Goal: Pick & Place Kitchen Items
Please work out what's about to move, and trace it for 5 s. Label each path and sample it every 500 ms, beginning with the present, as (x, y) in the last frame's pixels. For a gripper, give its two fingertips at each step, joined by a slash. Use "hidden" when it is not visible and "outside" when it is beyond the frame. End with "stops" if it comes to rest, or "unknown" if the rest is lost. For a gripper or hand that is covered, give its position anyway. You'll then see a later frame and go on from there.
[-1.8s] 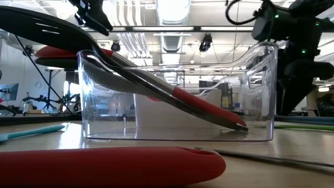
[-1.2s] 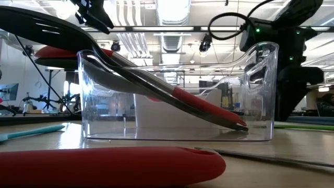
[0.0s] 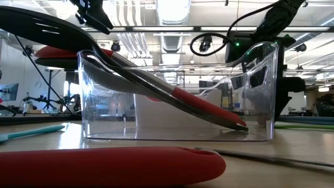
green silicone spatula: (292, 126) (291, 121) (289, 116) (288, 110) (266, 76) (244, 42) (221, 8) (216, 9) (211, 10) (205, 12) (193, 17)
robot's left gripper: (109, 32)/(112, 28) (109, 32)/(112, 28) (109, 32)/(112, 28) (110, 35)/(113, 31) (112, 39)/(115, 35) (116, 36)/(120, 32) (152, 30)/(156, 21) (184, 25)/(184, 14) (206, 13)/(204, 1) (211, 4)/(210, 0) (210, 5)/(210, 4)
robot's right gripper: (274, 135)/(268, 133) (267, 132)/(266, 132) (254, 112)/(254, 112) (252, 107)/(252, 107) (248, 101)/(248, 101) (224, 53)/(224, 53) outside outside stops

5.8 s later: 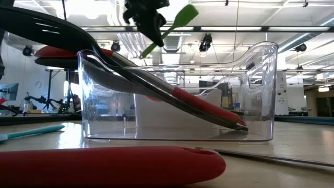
green silicone spatula: (174, 27) (166, 56) (164, 77) (171, 86) (176, 89) (182, 97) hidden hidden hidden hidden hidden
robot's left gripper: (160, 46)/(159, 46) (145, 67)/(144, 67) (149, 74)/(148, 74) (152, 83)/(151, 83) (157, 86)/(155, 87) (157, 94)/(156, 94) (159, 93)/(158, 93) (163, 92)/(158, 94) (162, 57)/(159, 60) (140, 12)/(140, 12) (129, 4)/(129, 3)

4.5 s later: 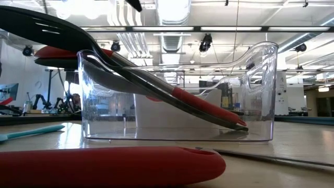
metal table knife: (287, 161) (287, 161) (287, 161) (287, 161) (287, 161) (290, 160) (303, 157) stops
robot's left gripper: (140, 12)/(140, 12) (129, 4)/(129, 3) (123, 7)/(124, 5) (124, 5)/(125, 3) (126, 8)/(126, 7) stops
robot's right gripper: outside outside outside/(284, 3) outside outside outside outside outside outside outside outside

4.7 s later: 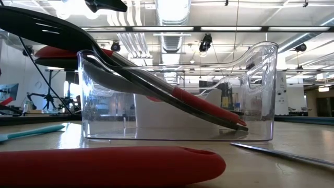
metal table knife: (302, 158) (302, 158) (302, 158) (302, 158) (302, 158) (302, 158) (299, 158) (291, 163) (285, 166) (289, 124) (292, 72)

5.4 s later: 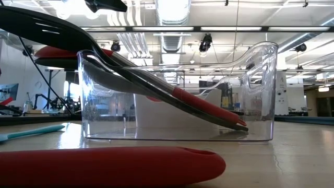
metal table knife: hidden hidden hidden hidden hidden hidden hidden hidden hidden (149, 36) (163, 67)
robot's left gripper: (126, 10)/(126, 9) (122, 16)/(123, 15) (138, 16)/(138, 14) (175, 6)/outside outside outside outside outside outside (157, 31)/(156, 30) (164, 63)/(163, 64)
robot's right gripper: outside outside outside outside outside outside outside outside outside outside/(221, 3) (241, 5)/(242, 9)

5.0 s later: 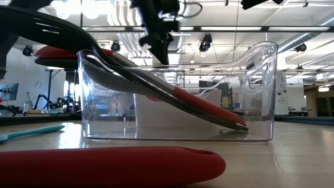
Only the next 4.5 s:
metal table knife: (163, 67) (172, 85) hidden hidden hidden hidden hidden hidden hidden hidden
robot's left gripper: (164, 63)/(163, 64) (171, 81)/(169, 82) (168, 97)/(167, 98) (167, 113)/(165, 113) (170, 114)/(166, 115) (169, 85)/(165, 89) (150, 17)/(151, 16) (123, 4)/(122, 2) (89, 9)/(79, 8) outside
robot's right gripper: (241, 5)/(242, 9) (253, 16)/(254, 19) (257, 21)/(258, 23) (255, 19)/(256, 21) (253, 16)/(254, 19) (254, 16)/(255, 19) (254, 16)/(255, 19) (254, 17)/(255, 20) (253, 18)/(254, 20) (247, 24)/(248, 26)

